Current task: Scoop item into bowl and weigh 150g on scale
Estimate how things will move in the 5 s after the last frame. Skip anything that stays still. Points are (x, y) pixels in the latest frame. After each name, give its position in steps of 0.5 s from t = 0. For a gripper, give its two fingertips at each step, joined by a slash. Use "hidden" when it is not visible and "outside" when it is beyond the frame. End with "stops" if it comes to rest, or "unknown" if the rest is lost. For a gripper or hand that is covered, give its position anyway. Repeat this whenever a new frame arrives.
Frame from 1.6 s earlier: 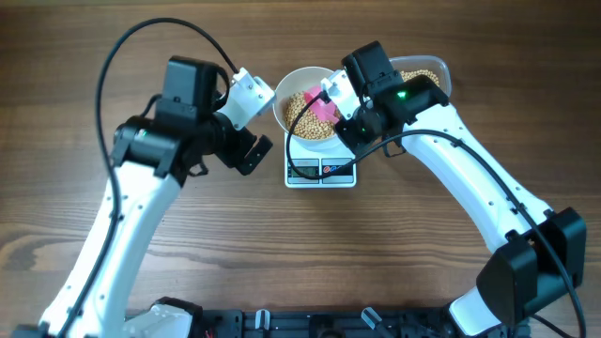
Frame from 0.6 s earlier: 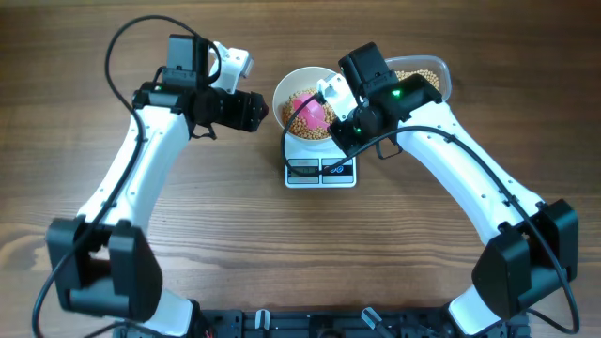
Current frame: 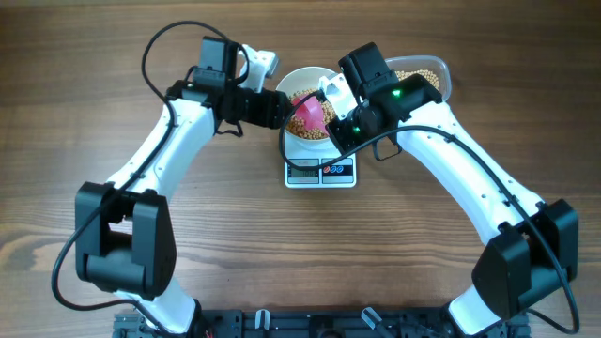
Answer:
pink measuring scoop: (317, 116) (321, 115) (325, 114) (330, 111) (337, 104) (339, 96) (337, 87) (350, 75) (358, 63) (369, 54) (377, 47)
robot's left gripper: (270, 103)/(294, 110) (265, 99)/(285, 104) (269, 102)/(287, 106) (276, 105)/(293, 109) (276, 104)/(297, 110) (275, 97)/(302, 106) (279, 101)/(305, 110) (280, 100)/(309, 110) (260, 86)/(295, 95) (251, 73)/(289, 83) (266, 91)/(302, 103)
robot's right gripper: (337, 136)/(337, 136) (346, 131)/(346, 131) (349, 130)/(349, 130) (346, 131)/(346, 131) (363, 122)/(364, 122) (358, 119)/(358, 119) (360, 113)/(360, 113) (367, 103)/(368, 103) (379, 93)/(379, 93) (385, 84)/(386, 84) (399, 77)/(400, 77)

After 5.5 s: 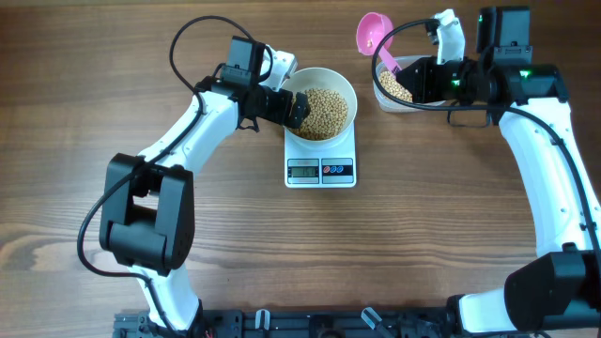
pink measuring scoop: (378, 44) (378, 42) (377, 40) (377, 40) (376, 40) (375, 40) (375, 38) (384, 28) (398, 32) (424, 48) hidden
robot's left gripper: (274, 98)/(309, 111) (277, 104)/(312, 117) (283, 109)/(317, 124) (284, 110)/(318, 125) (284, 109)/(317, 125) (260, 73)/(298, 89) (161, 32)/(206, 39) (150, 31)/(196, 37) (148, 23)/(195, 33) (143, 19)/(191, 29) (141, 25)/(189, 34)
robot's right gripper: (399, 77)/(400, 77) (399, 77)/(400, 77) (399, 74)/(399, 74) (399, 74)/(399, 74) (399, 74)/(399, 74) (396, 74)/(396, 74) (396, 71)/(396, 71) (402, 66)/(402, 66) (411, 59)/(411, 59) (438, 86)/(438, 86) (443, 92)/(444, 92)

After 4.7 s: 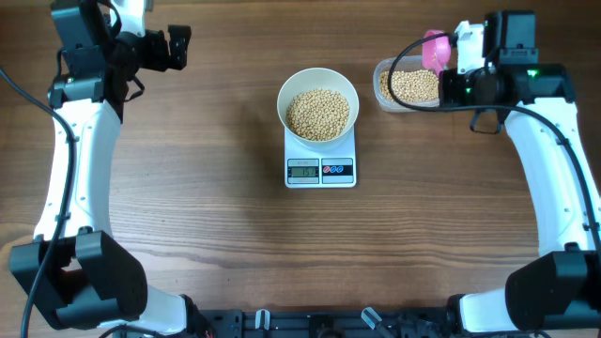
pink measuring scoop: (438, 56) hidden (407, 64) (370, 15) (352, 47) (334, 80) (327, 91) (329, 93) (324, 97) stops
robot's left gripper: (141, 22)/(190, 32) (160, 39)/(204, 55) (189, 120)/(215, 154) (180, 135)/(209, 181) (172, 178)/(208, 224) (178, 192)/(214, 235) (184, 191)/(220, 234) (177, 178)/(218, 215) (170, 181)/(215, 212) stops
robot's right gripper: (448, 89)/(448, 89) (443, 93)/(443, 93) (421, 93)/(421, 93) (386, 48)/(386, 48) (347, 95)/(348, 95) (357, 111)/(357, 111) (353, 113)/(353, 112) (354, 114)/(354, 113) (353, 116)/(353, 116) (344, 121)/(345, 120) (345, 125)/(345, 125)

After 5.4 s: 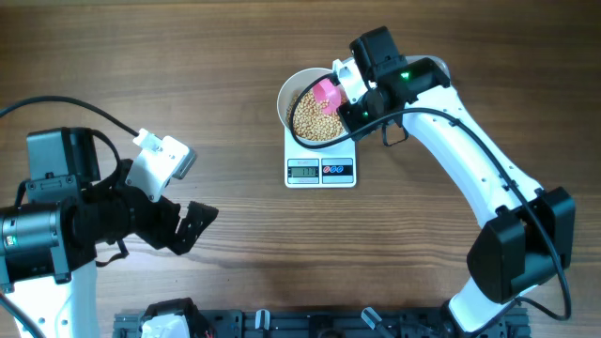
pink measuring scoop: (330, 98) (331, 93) (333, 88) (335, 84) (388, 54) (409, 54) (425, 54) hidden (451, 49) (431, 115) (412, 152)
robot's left gripper: (170, 182)/(215, 212) (170, 182)/(215, 212) (170, 182)/(215, 212) (170, 182)/(215, 212) (170, 182)/(215, 212) (170, 182)/(215, 212) (170, 182)/(215, 212) (170, 182)/(215, 212) (170, 182)/(215, 212) (170, 182)/(214, 213) (171, 198)/(214, 230)
robot's right gripper: (352, 121)/(352, 120) (349, 117)/(349, 117) (351, 115)/(352, 114) (363, 107)/(363, 106) (418, 88)/(419, 88) (459, 90)/(459, 90) (441, 91)/(441, 91) (434, 93)/(435, 92) (478, 91)/(478, 91) (443, 155)/(444, 155) (426, 179)/(426, 179)

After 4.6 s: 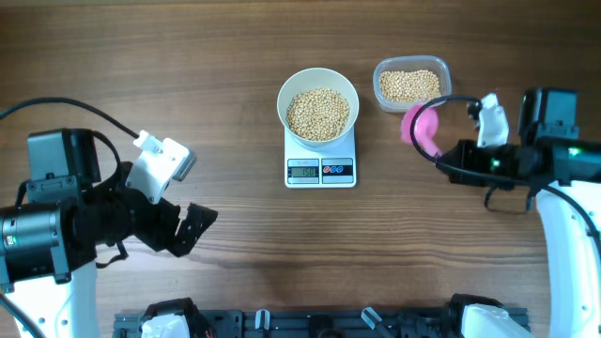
pink measuring scoop: (422, 131) (409, 158) (410, 161) (408, 171) stops
robot's left gripper: (169, 185)/(214, 215) (177, 199)/(218, 234) (191, 202)/(236, 231) (188, 194)/(235, 218) (185, 186)/(233, 203) (172, 176)/(223, 187) stops
robot's right gripper: (437, 165)/(437, 165) (423, 184)/(423, 184) (419, 182)/(423, 184) (407, 179)/(435, 199) (425, 191)/(462, 205) (444, 191)/(488, 202) (443, 169)/(498, 163) (447, 166)/(502, 165) (443, 170)/(496, 171) stops

